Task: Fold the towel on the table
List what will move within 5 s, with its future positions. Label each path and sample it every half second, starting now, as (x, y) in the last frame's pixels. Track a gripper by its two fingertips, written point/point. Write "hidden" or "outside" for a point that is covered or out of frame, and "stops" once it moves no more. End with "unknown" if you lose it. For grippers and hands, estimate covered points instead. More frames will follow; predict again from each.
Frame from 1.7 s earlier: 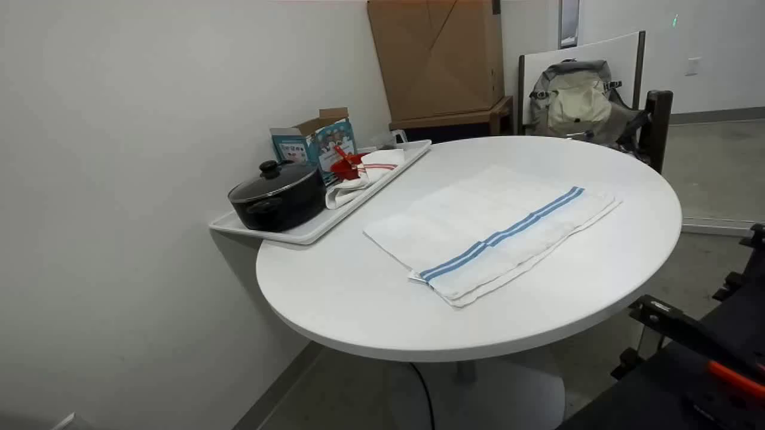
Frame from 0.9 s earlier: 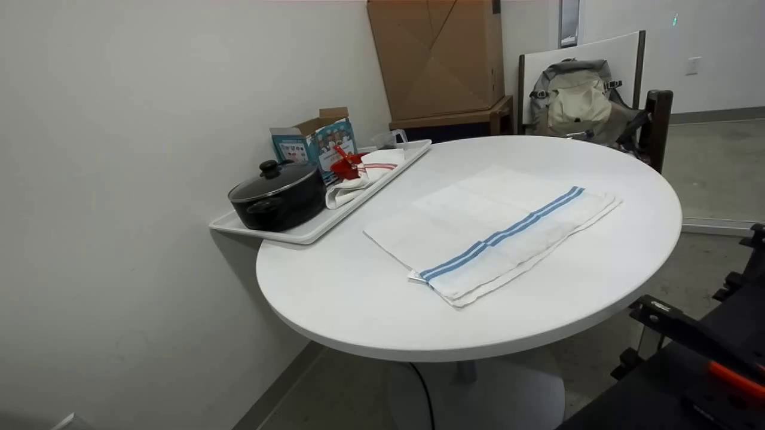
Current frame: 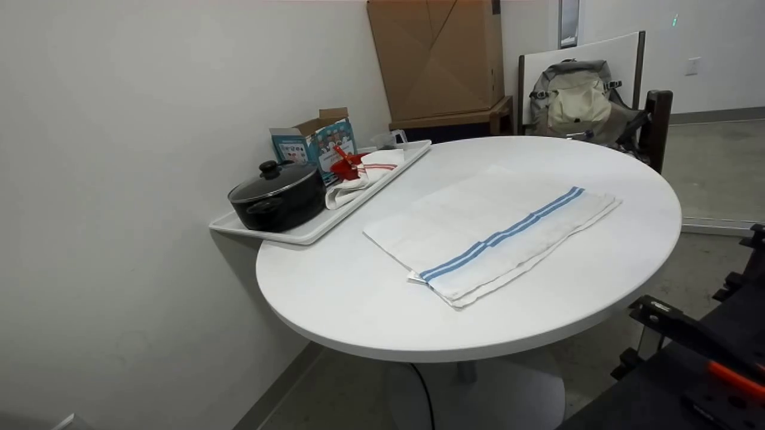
gripper: outside (676, 9)/(611, 26) (674, 40)/(612, 57) (657, 67)/(599, 83) (651, 97)/(597, 111) (648, 124)/(596, 137) (649, 150)/(596, 161) (652, 162)/(598, 171) (646, 176)/(594, 186) (641, 191)/(598, 199) (620, 198)/(607, 200)

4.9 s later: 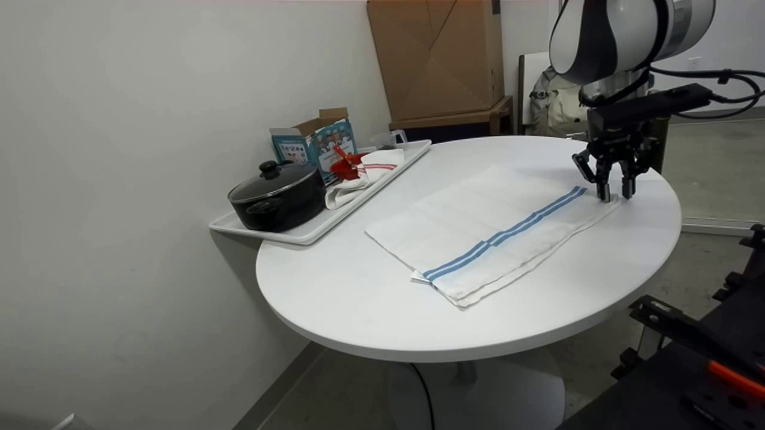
white towel with blue stripes: (490, 229) (487, 230) (484, 231) (480, 240) (476, 249) (481, 261) stops
gripper: (626, 197)/(604, 201) (613, 199)/(608, 200) (585, 176)/(580, 177) (528, 137)/(524, 138) (494, 177)/(490, 179) (563, 234)/(555, 244) (596, 213)/(585, 247) (573, 195)/(561, 235) (525, 208)/(520, 252) (480, 233)/(475, 280) (484, 268)/(479, 320)

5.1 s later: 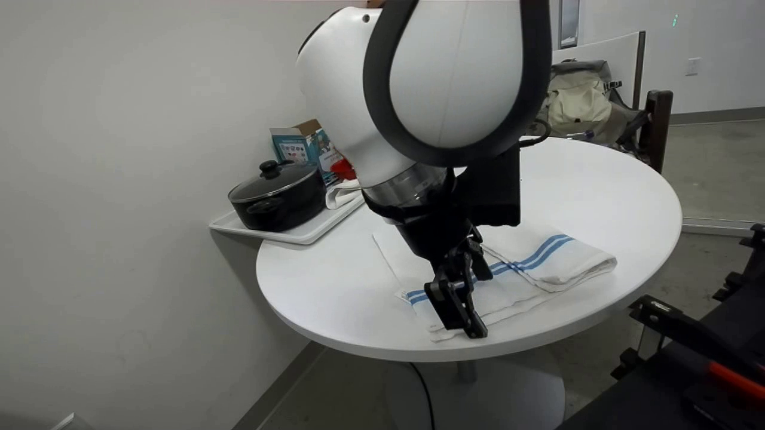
white towel with blue stripes: (485, 265) (485, 265) (485, 265) (486, 265) (487, 265) (485, 261) (480, 251) (460, 236) (487, 253) (500, 272) (510, 290)
gripper: (483, 279)/(478, 332) (467, 295)/(461, 350) (460, 298)/(457, 354) (456, 301)/(453, 354) (454, 322)/(453, 345) (451, 332)/(451, 333) (420, 298)/(420, 299) (403, 199)/(402, 199) (481, 246)/(480, 247) (531, 332)/(528, 350) (543, 305)/(535, 357)

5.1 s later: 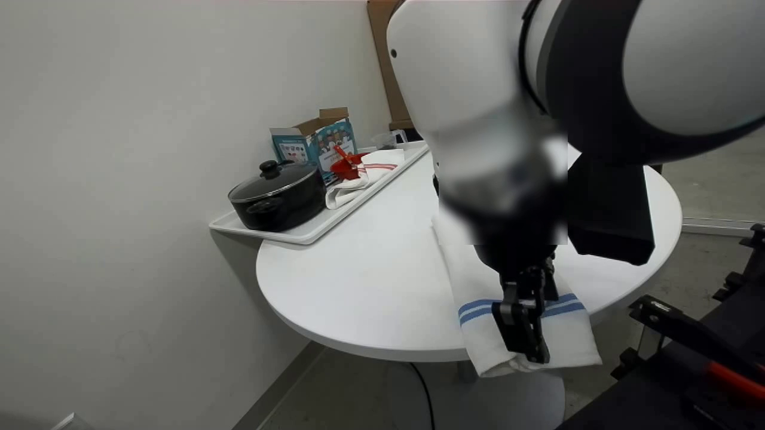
gripper: (544, 303)/(535, 358) (551, 306)/(537, 371) (550, 244)/(536, 300) (548, 183)/(533, 229) (550, 188)/(549, 232) (543, 158)/(544, 188) (574, 222)/(597, 262) (584, 271)/(640, 327) (543, 279)/(577, 344) (555, 292)/(585, 361) (562, 315)/(586, 373)

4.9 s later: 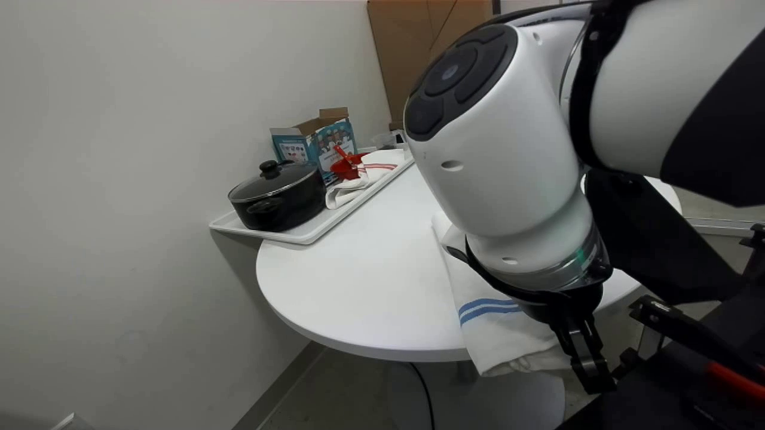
white towel with blue stripes: (512, 294) (505, 296) (485, 294) (457, 273) (445, 220) (460, 187) (479, 191) (497, 198) (506, 192) stops
gripper: (561, 310)/(590, 377) (552, 319)/(561, 344) (540, 332)/(542, 340) (472, 290)/(472, 297) (446, 188)/(442, 191) (480, 155)/(476, 157) (503, 168)/(498, 170) (528, 183)/(523, 184) (537, 171)/(534, 172) (555, 144)/(540, 150) (552, 131)/(522, 145)

